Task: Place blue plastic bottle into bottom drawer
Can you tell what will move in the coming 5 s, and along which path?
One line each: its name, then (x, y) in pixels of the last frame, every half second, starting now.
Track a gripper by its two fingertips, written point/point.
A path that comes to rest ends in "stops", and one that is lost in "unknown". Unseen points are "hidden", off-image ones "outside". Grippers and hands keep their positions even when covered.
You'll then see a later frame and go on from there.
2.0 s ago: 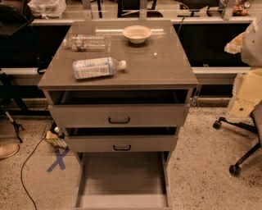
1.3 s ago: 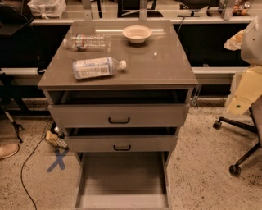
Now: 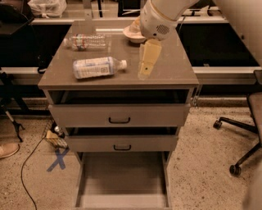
blue plastic bottle with white label: (98, 68) (98, 68) (98, 68) (98, 68) (98, 68) (98, 68) (98, 68) (104, 66) (115, 66) (129, 74) (134, 82)
robot gripper with yellow fingers: (142, 78)/(125, 32) (125, 78)/(115, 34) (109, 78)/(105, 35) (104, 79)/(101, 37) (99, 80)/(97, 41) (99, 79)/(98, 51) (99, 79)/(98, 62) (104, 76)/(105, 60) (115, 77)/(117, 59) (128, 85)/(130, 67) (132, 94)/(135, 75)

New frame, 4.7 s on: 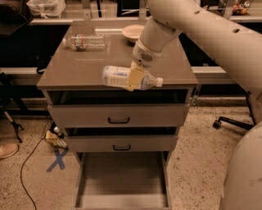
blue plastic bottle with white label: (131, 79) (136, 84) (140, 104) (143, 129) (140, 147) (146, 158) (150, 176) (147, 187) (144, 187) (134, 183) (130, 181)
robot gripper with yellow fingers: (129, 90)/(132, 72) (134, 96)/(136, 77) (138, 117)/(140, 97) (139, 141)/(142, 122) (136, 159)/(139, 140) (141, 169)/(145, 151) (146, 185)/(150, 169) (142, 196)/(147, 181) (139, 195)/(144, 180) (130, 191)/(135, 177) (125, 188)/(131, 176)

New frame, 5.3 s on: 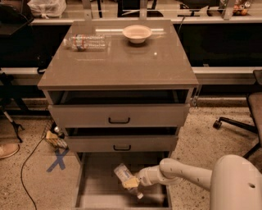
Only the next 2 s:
blue plastic bottle with white label: (128, 180) (128, 179) (128, 178) (125, 177) (132, 171)
robot gripper with yellow fingers: (124, 186)/(129, 175) (124, 184)/(130, 174) (124, 183)/(130, 174) (123, 185)/(131, 168) (129, 183)/(137, 168)

